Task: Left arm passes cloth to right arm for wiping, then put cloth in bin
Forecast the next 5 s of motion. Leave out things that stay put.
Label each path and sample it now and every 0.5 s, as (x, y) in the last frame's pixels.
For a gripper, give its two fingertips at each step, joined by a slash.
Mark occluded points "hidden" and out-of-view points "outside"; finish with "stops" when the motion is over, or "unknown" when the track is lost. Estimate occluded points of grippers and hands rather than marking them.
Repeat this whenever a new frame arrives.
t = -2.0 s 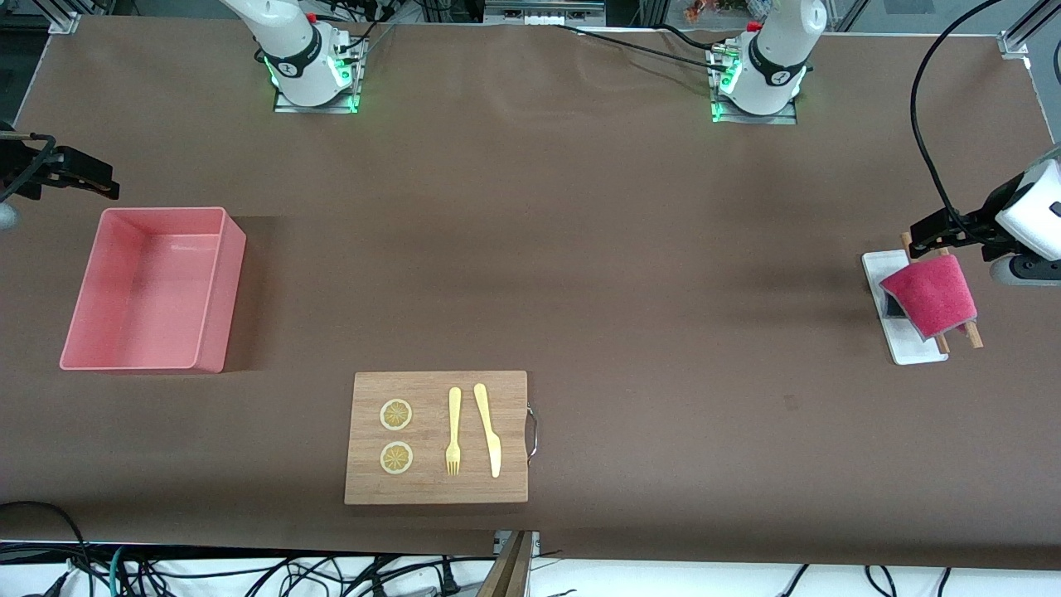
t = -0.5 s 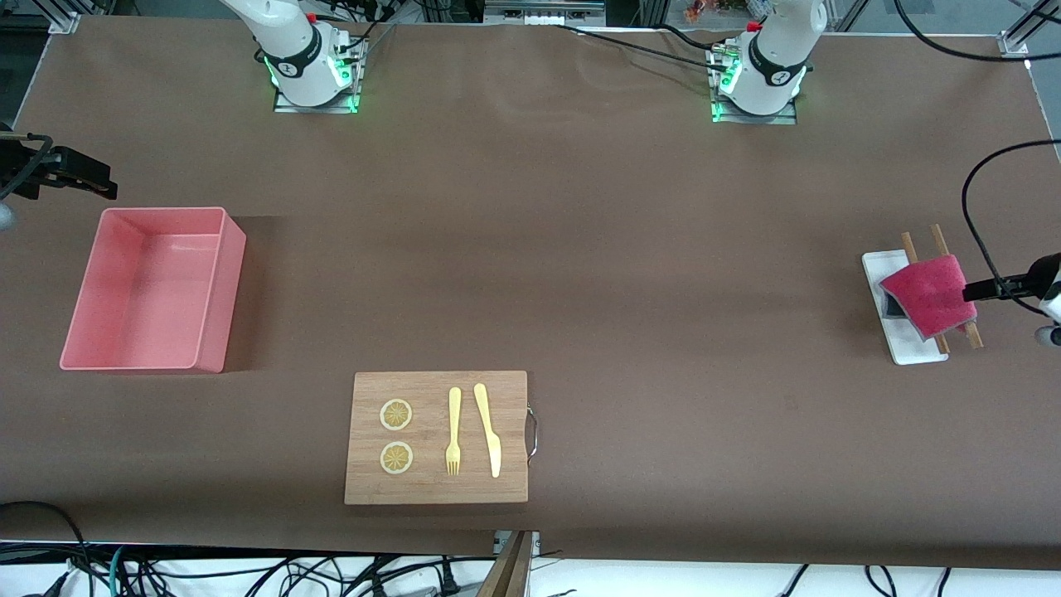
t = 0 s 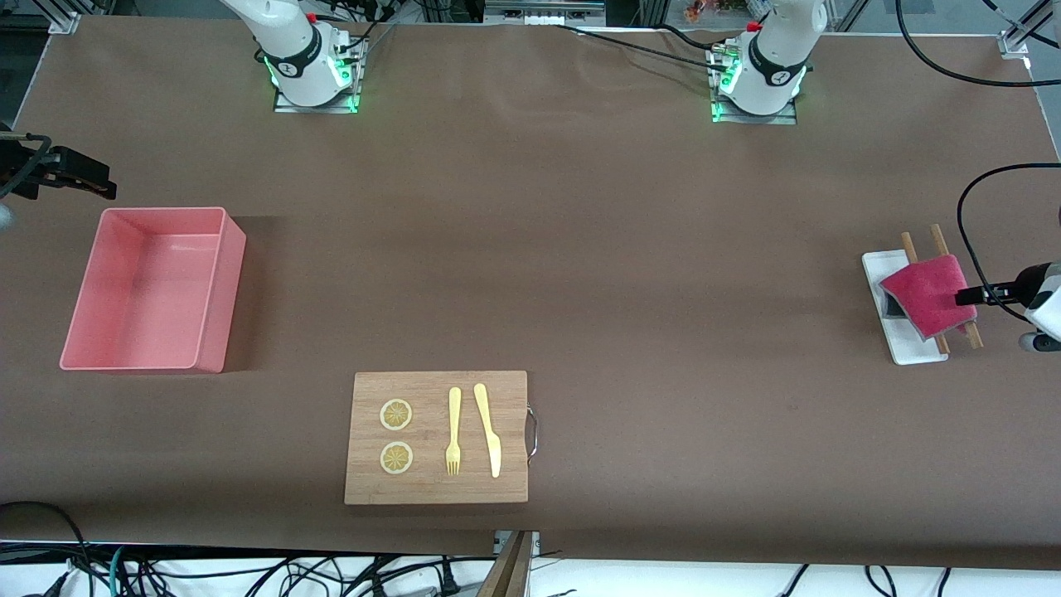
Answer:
pink cloth: (930, 295) (930, 295) (930, 295) (930, 295) (930, 297) (933, 300) (956, 297) (953, 298) (898, 309) (755, 309) (600, 299)
robot's left gripper: (959, 300)/(1004, 296) (956, 300)/(991, 297) (957, 301)/(985, 299) (960, 301)/(978, 300) (964, 302)/(971, 301) (969, 303)/(970, 303) (995, 297)/(996, 297) (986, 296)/(988, 297) (926, 309)/(927, 309) (769, 309)/(770, 310) (610, 302)/(611, 301)
robot's right gripper: (38, 192)/(110, 193) (38, 192)/(110, 193) (37, 192)/(109, 193) (37, 192)/(109, 193) (37, 192)/(109, 193) (37, 192)/(109, 193) (36, 192)/(108, 193) (32, 193)/(104, 194) (54, 205)/(123, 206) (79, 218)/(144, 218) (168, 242)/(223, 255)

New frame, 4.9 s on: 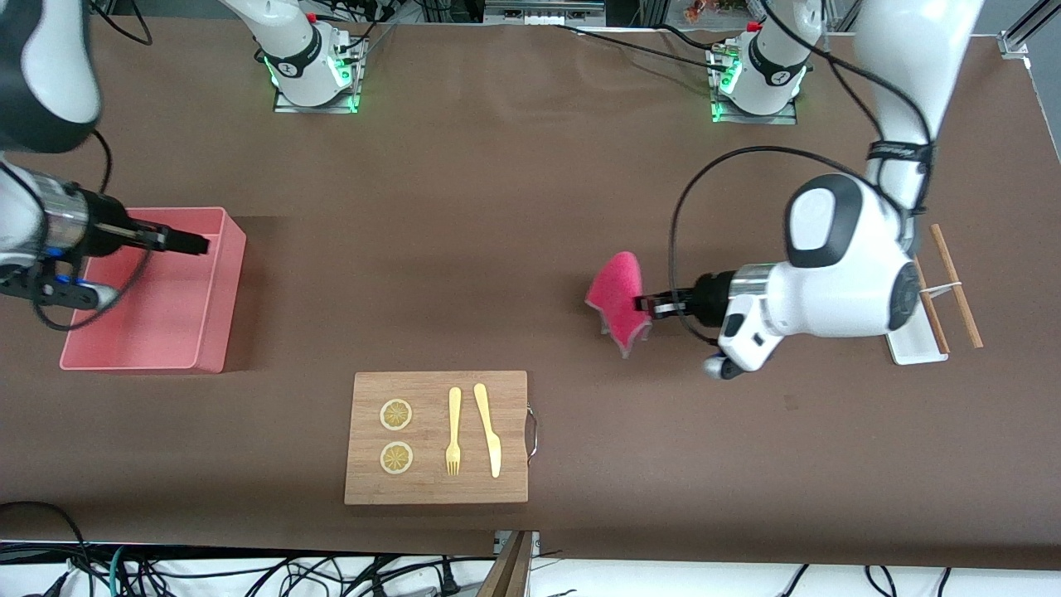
pink cloth: (618, 300) (513, 292) (468, 278) (440, 268) (432, 265) (424, 260) stops
robot's left gripper: (635, 301)/(636, 301) (521, 291)/(522, 291) (472, 277)/(473, 276) (441, 266)/(441, 265) (431, 263)/(432, 262) (420, 255)/(421, 255) stops
robot's right gripper: (148, 235)/(204, 247) (254, 262)/(303, 284) (310, 267)/(353, 295) (356, 254)/(395, 287) (374, 246)/(410, 282) (364, 249)/(395, 289) (368, 249)/(397, 289) (367, 249)/(397, 289) (392, 237)/(421, 278) (375, 255)/(400, 298) (369, 280)/(394, 318)

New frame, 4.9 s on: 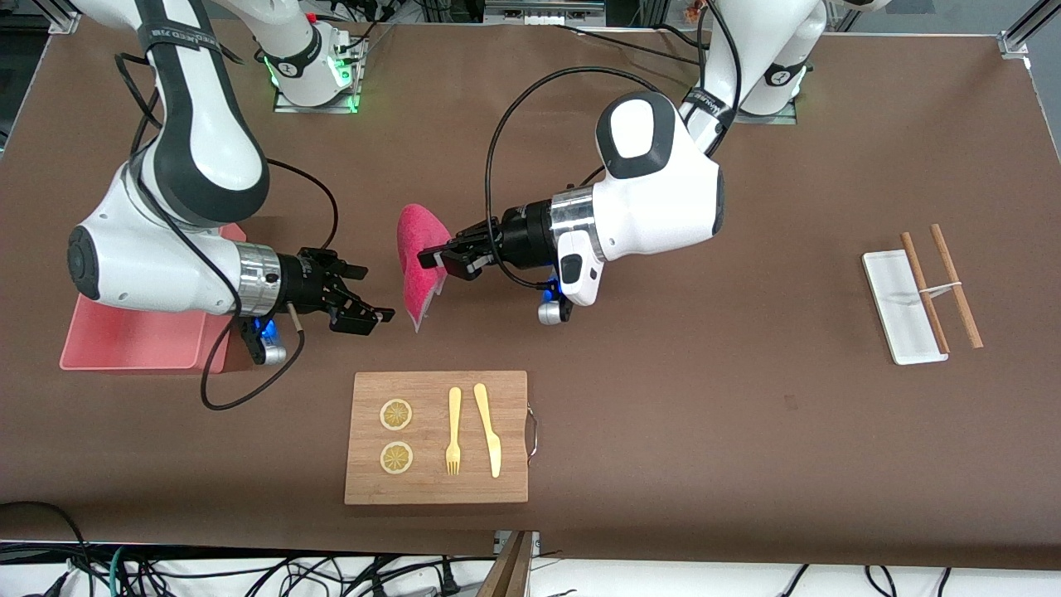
pink cloth: (421, 259) (422, 259) (423, 254) (420, 247) (416, 251) (419, 251) (420, 251) (421, 258) (426, 274) (469, 288) (471, 293)
robot's left gripper: (420, 258)/(421, 257) (421, 258)/(421, 257) (421, 258)/(421, 257) (421, 258)/(421, 257) (421, 259)/(422, 258) (422, 260)/(423, 259) (422, 260)/(423, 260) (422, 262)/(424, 259) (467, 310)/(480, 282) (611, 331)/(623, 290) (732, 308)/(759, 284)
robot's right gripper: (365, 275)/(390, 314) (386, 292)/(413, 328) (413, 288)/(446, 320) (408, 263)/(445, 293) (393, 257)/(428, 290) (402, 256)/(428, 284) (414, 262)/(417, 266) (414, 263)/(415, 264) (418, 258)/(419, 259) (458, 258)/(459, 258) (456, 276)/(457, 277)

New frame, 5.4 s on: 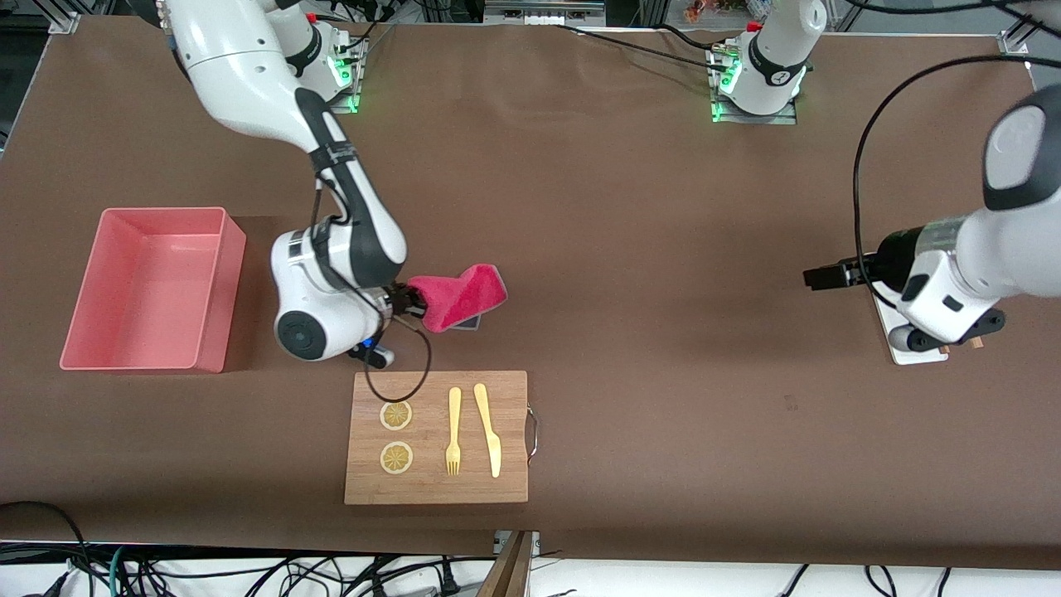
pink cloth: (458, 297) (388, 299) (328, 301) (304, 305) (334, 307) (402, 297) (447, 285) (439, 284) (397, 287) (350, 288) (304, 288)
robot's left gripper: (805, 277)/(858, 264) (822, 248)/(885, 234) (826, 247)/(888, 233) (851, 245)/(917, 238) (896, 245)/(962, 238) stops
robot's right gripper: (413, 288)/(414, 288) (343, 297)/(344, 297) (251, 299)/(252, 299) (262, 303)/(263, 303) (346, 294)/(347, 294) (429, 286)/(430, 287) (470, 275)/(471, 276) (414, 278)/(415, 278) (343, 290)/(344, 291) (283, 294)/(284, 294) (247, 287)/(249, 287)

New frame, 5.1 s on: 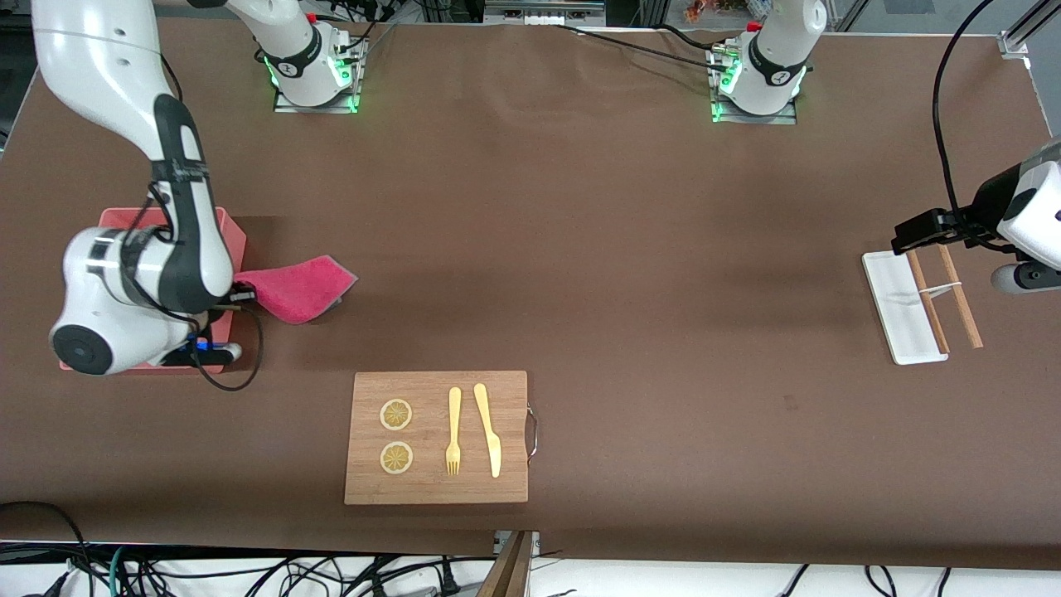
pink cloth: (298, 289) (212, 264) (125, 239) (127, 254) (158, 267) (184, 270) stops
robot's left gripper: (895, 247)/(961, 240) (895, 247)/(961, 240) (895, 247)/(960, 240) (895, 247)/(960, 240) (895, 247)/(960, 240) (895, 247)/(960, 240) (895, 248)/(960, 240) (896, 248)/(961, 240) (897, 246)/(963, 239) (905, 237)/(974, 230) (922, 238)/(992, 229)
robot's right gripper: (242, 282)/(243, 282) (156, 229)/(157, 229) (57, 205)/(59, 205) (74, 234)/(75, 234) (122, 258)/(123, 258) (158, 269)/(159, 269) (156, 278)/(178, 274) (118, 283)/(162, 273) (103, 271)/(154, 267) (96, 235)/(159, 233) (46, 187)/(115, 186)

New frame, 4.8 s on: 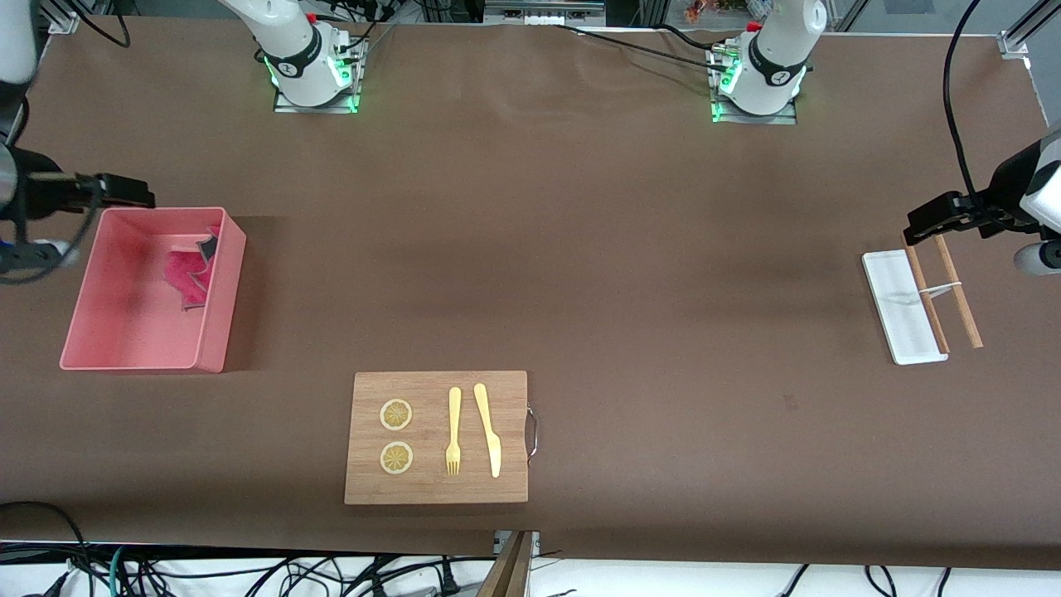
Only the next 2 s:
robot's left gripper: (908, 238)/(976, 230) (932, 244)/(1001, 234) (938, 257)/(1004, 246) (929, 261)/(994, 250) (929, 261)/(994, 250)
robot's right gripper: (84, 206)/(150, 202) (48, 192)/(116, 189) (40, 169)/(113, 171) (66, 163)/(136, 169) (53, 156)/(125, 161)

